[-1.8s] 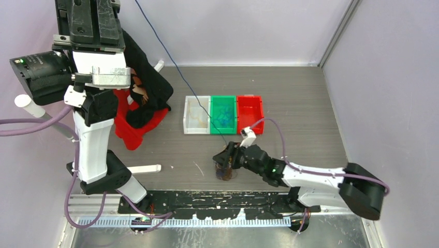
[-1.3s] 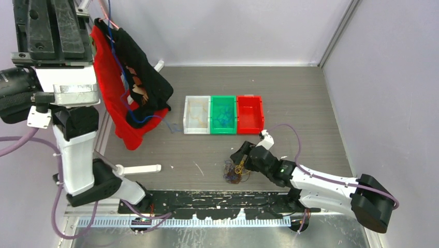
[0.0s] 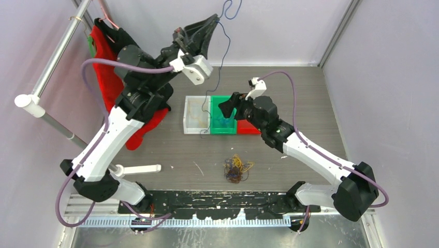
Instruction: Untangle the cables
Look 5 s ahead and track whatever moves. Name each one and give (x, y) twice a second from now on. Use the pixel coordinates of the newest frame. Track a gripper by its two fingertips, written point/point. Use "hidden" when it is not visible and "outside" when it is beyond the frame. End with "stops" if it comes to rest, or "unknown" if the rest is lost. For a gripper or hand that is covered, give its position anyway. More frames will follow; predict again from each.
blue cable: (222, 62) (237, 51) (236, 56) (228, 49) (237, 43) (237, 38) (229, 49) (217, 64) (222, 71) (228, 78) (235, 84)
robot's left gripper: (218, 16)/(219, 17) (228, 17)/(228, 18) (237, 12)/(237, 13) outside (231, 3)/(232, 3) outside (225, 40)/(226, 41) (205, 46)/(205, 46) (215, 63)/(215, 64) (225, 68)/(225, 69) (237, 54)/(237, 54)
robot's right gripper: (219, 105)/(233, 104) (222, 103)/(233, 104) (222, 99)/(233, 101) (219, 96)/(230, 97) (220, 92)/(231, 94) (224, 92)/(235, 95) (226, 103)/(237, 105) (231, 104)/(241, 107) (230, 103)/(238, 106) (238, 104)/(244, 106) (231, 103)/(241, 106)

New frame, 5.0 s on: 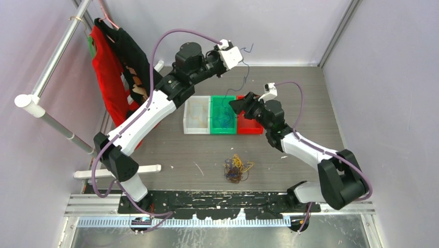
blue cable: (236, 85) (234, 92) (227, 105) (225, 111) (225, 114) (225, 116) (225, 117) (225, 118) (223, 124) (221, 125) (221, 118)
robot's left gripper: (237, 54)/(237, 55) (235, 63)/(235, 64) (224, 86)/(224, 87) (223, 93)/(223, 93) (233, 95)/(233, 95) (237, 101)/(237, 101) (232, 110)/(232, 110) (232, 113)/(232, 113) (232, 113)/(232, 113) (233, 109)/(233, 109) (227, 86)/(227, 86)
robot's right gripper: (231, 102)/(241, 105) (232, 96)/(237, 97) (231, 99)/(235, 101) (237, 112)/(243, 114) (249, 108)/(255, 111) (254, 102)/(256, 104) (228, 89)/(228, 90) (207, 102)/(207, 102) (216, 111)/(216, 111) (222, 108)/(227, 110) (238, 112)/(245, 115)

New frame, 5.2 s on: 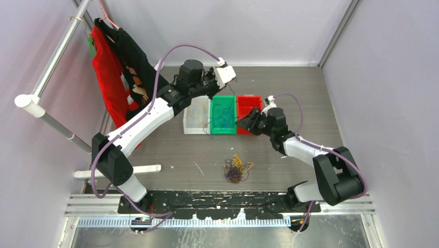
robot's left gripper: (226, 84)/(226, 85) (226, 82)/(226, 83) (226, 83)/(226, 83) (215, 92)/(215, 92) (213, 94)/(213, 95) (218, 106)/(218, 106) (217, 110)/(217, 111) (221, 111)/(221, 111) (222, 96)/(227, 108) (207, 107)/(206, 120) (212, 121)/(208, 130)
robot's right gripper: (235, 123)/(241, 125) (207, 130)/(216, 126) (210, 129)/(212, 128) (225, 118)/(226, 118) (220, 119)/(224, 118) (220, 118)/(231, 116) (235, 120)/(248, 119) (251, 123)/(266, 124) (250, 122)/(266, 123) (248, 122)/(264, 124) (246, 123)/(262, 125)

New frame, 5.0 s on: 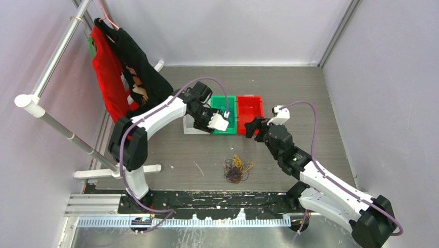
robot's left gripper: (213, 121)/(208, 130) (215, 118)/(212, 122) (213, 116)/(210, 119) (212, 119)/(209, 122) (212, 117)/(211, 118) (215, 114)/(215, 115) (222, 114)/(222, 115) (224, 112)/(224, 112) (224, 105)/(219, 120) (219, 93)/(219, 111) (198, 101)/(203, 114)

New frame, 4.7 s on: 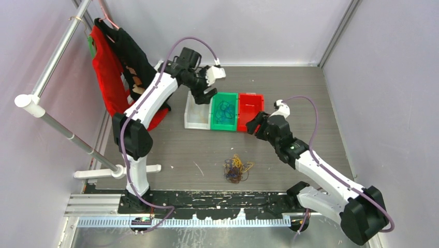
blue cable: (234, 171) (234, 171) (234, 171) (234, 171) (234, 171) (234, 171) (234, 171) (227, 165) (215, 154) (204, 145) (203, 143)
yellow cable: (239, 166) (239, 166) (239, 166) (239, 166) (239, 166) (239, 166) (239, 166) (234, 163) (224, 157) (215, 151) (214, 151)
brown cable: (235, 174) (235, 174) (235, 174) (235, 174) (235, 174) (235, 174) (235, 174) (228, 168) (216, 158) (205, 152) (205, 155)
robot's left gripper: (207, 89)/(210, 103) (191, 111)/(197, 126) (185, 118)/(192, 133) (182, 120)/(190, 136) (177, 120)/(186, 137) (176, 119)/(185, 137) (177, 120)/(186, 137) (177, 127)/(184, 146) (191, 137)/(193, 156) (204, 139)/(205, 144) (201, 139)/(202, 146)
robot's right gripper: (247, 124)/(259, 128) (235, 112)/(246, 114) (237, 110)/(242, 111) (238, 112)/(246, 111) (219, 123)/(231, 118) (221, 158)/(229, 152) (229, 164)/(231, 162) (226, 156)/(226, 156) (214, 142)/(214, 141) (201, 131)/(201, 131) (206, 126)/(206, 125)

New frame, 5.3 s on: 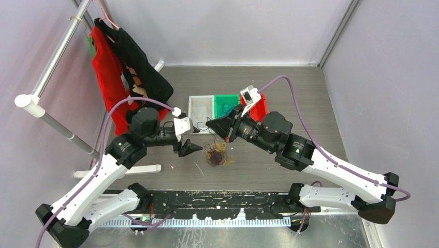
blue cable: (209, 138) (207, 134) (205, 130) (204, 124) (204, 115) (203, 98) (197, 54) (200, 56) (205, 77) (215, 87) (227, 95)
yellow cable: (220, 153) (219, 156) (217, 158) (216, 161) (211, 164) (207, 168) (206, 173) stops
brown cable: (215, 157) (213, 156) (210, 155) (208, 153) (207, 153) (210, 158) (208, 165) (206, 165) stops
robot's left gripper: (200, 132)/(203, 147) (206, 130)/(208, 140) (209, 130)/(209, 130) (208, 119)/(208, 120) (209, 113)/(209, 114) (208, 88)/(209, 88) (198, 37)/(198, 38) (167, 5)/(168, 6) (207, 60)/(208, 61) (224, 76)/(224, 76) (236, 79)/(236, 79)
robot's right gripper: (207, 122)/(207, 122) (200, 122)/(200, 122) (197, 123)/(202, 119) (208, 143)/(219, 132) (195, 139)/(200, 133) (202, 148)/(208, 143) (201, 153)/(210, 148) (205, 154)/(217, 149) (207, 123)/(221, 118) (226, 108)/(241, 107) (252, 114)/(267, 118)

